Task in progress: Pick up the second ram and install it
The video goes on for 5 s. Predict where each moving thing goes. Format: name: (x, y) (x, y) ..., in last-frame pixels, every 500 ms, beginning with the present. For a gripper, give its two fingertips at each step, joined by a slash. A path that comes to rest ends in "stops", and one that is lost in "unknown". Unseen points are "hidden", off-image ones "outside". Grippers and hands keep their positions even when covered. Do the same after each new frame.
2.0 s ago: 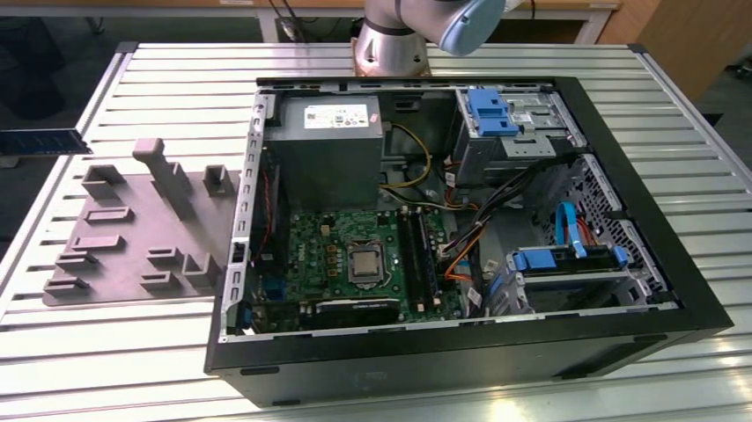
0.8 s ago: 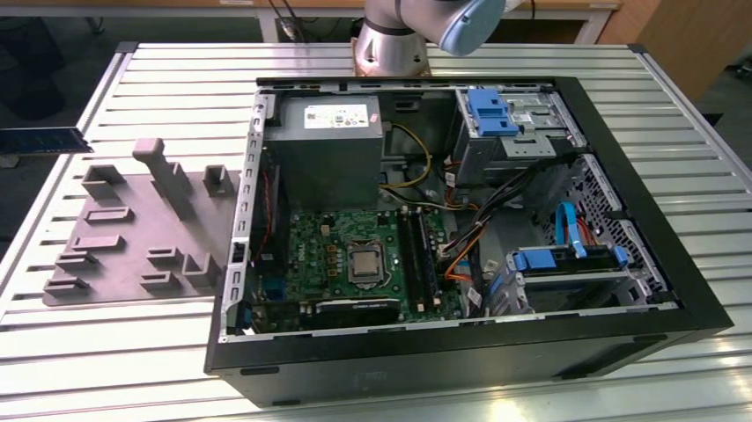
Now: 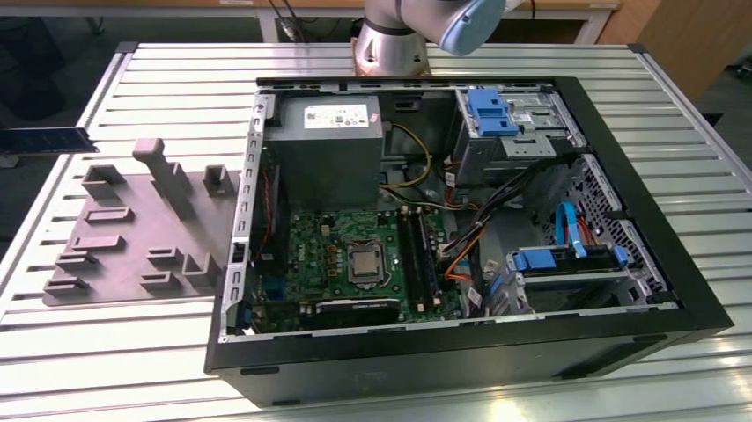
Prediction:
blue RAM stick: (7, 142) (11, 142) (14, 142) (18, 142) (22, 142) (26, 142) (30, 141) (34, 141) (39, 141) (46, 141) (54, 141)
gripper: (17, 172)/(15, 176) (21, 172)/(19, 175) (25, 172)/(23, 175) (28, 172)/(26, 175) (31, 172)/(29, 175) (35, 171)/(33, 175) (38, 171)/(36, 174) (42, 171)/(40, 174) (48, 171)/(46, 174) (55, 170)/(53, 174) (62, 170)/(61, 173)

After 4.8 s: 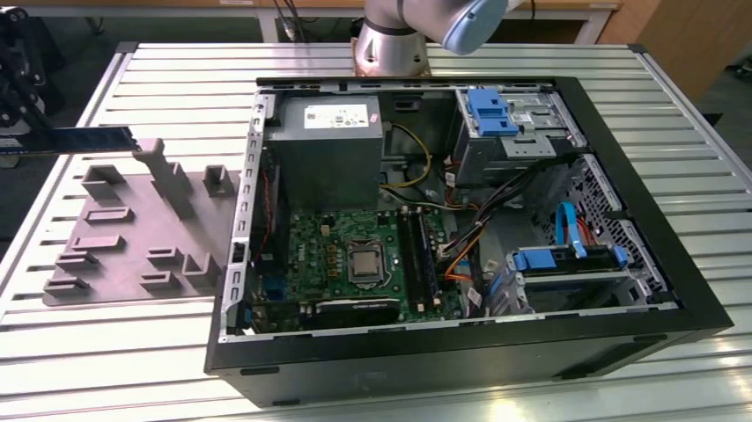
blue RAM stick: (52, 141) (58, 141) (66, 141) (73, 141) (79, 141) (85, 141) (90, 140) (96, 140) (102, 140) (108, 140) (113, 139)
gripper: (60, 170)/(58, 173) (66, 170)/(65, 173) (73, 169)/(71, 173) (79, 169)/(78, 172) (85, 169)/(84, 172) (92, 168)/(90, 172) (97, 168)/(96, 171) (102, 168)/(101, 171) (107, 168)/(105, 171) (111, 167)/(110, 171) (116, 167)/(115, 170)

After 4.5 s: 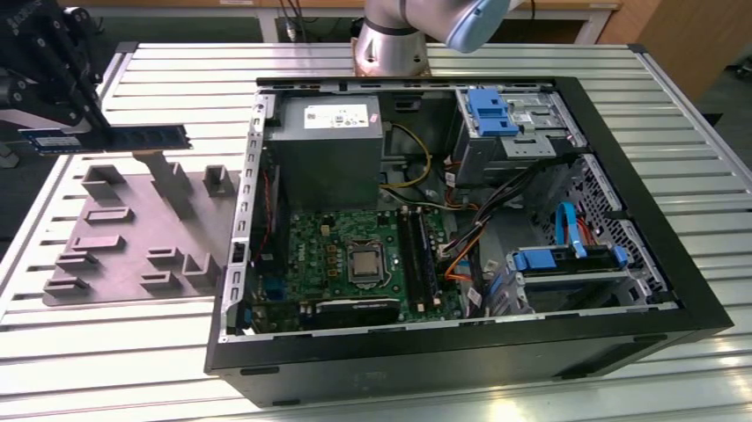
blue RAM stick: (108, 140) (113, 139) (118, 139) (123, 138) (130, 138) (136, 138) (143, 138) (150, 138) (157, 137) (163, 137) (169, 137)
gripper: (111, 167)/(110, 171) (116, 167)/(115, 170) (121, 167)/(120, 170) (127, 166)/(126, 170) (133, 166)/(132, 169) (139, 166)/(138, 169) (145, 166)/(144, 169) (151, 165)/(150, 169) (157, 165)/(156, 168) (163, 165)/(163, 168) (169, 164)/(168, 168)

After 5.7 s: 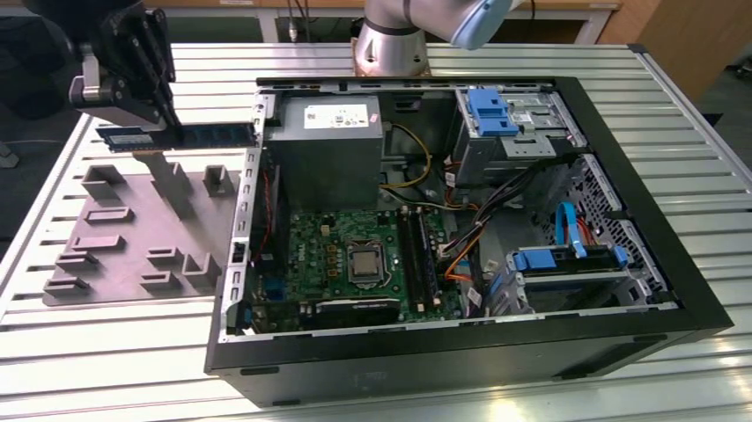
blue RAM stick: (180, 137) (188, 137) (197, 137) (209, 136) (222, 136) (235, 135) (250, 135) (264, 134) (278, 134) (296, 134) (309, 134)
gripper: (179, 164)/(178, 167) (188, 163)/(187, 167) (197, 163)/(196, 166) (209, 162)/(208, 165) (220, 161)/(220, 165) (233, 161)/(232, 164) (246, 160)/(245, 163) (259, 159)/(259, 163) (273, 159)/(273, 162) (288, 158)/(288, 161) (303, 157)/(303, 160)

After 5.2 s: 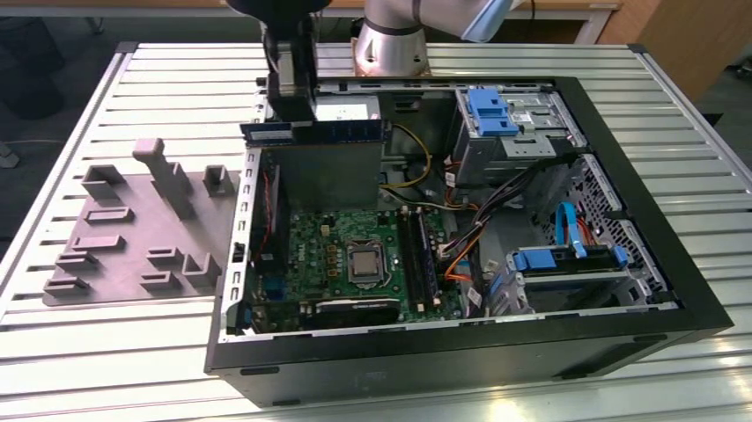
blue RAM stick: (315, 134) (330, 133) (345, 132) (362, 132) (377, 131) (392, 131) (408, 130) (423, 130) (436, 130) (442, 130) (443, 130)
gripper: (309, 157)/(309, 160) (324, 156)/(324, 159) (338, 155)/(338, 158) (353, 154)/(353, 157) (368, 153)/(368, 157) (383, 153)/(383, 156) (397, 152)/(398, 155) (412, 151)/(412, 154) (426, 150)/(427, 153) stops

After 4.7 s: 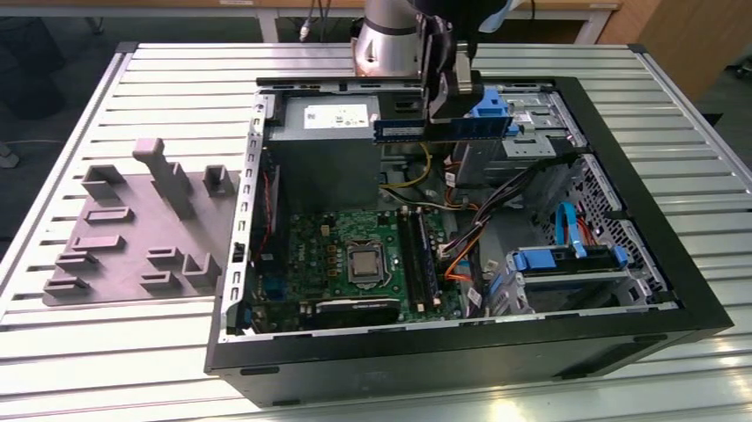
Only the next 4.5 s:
blue RAM stick: (443, 130) (443, 130) (443, 130) (442, 132) (442, 134) (441, 136) (440, 139) (438, 141) (437, 144) (435, 147)

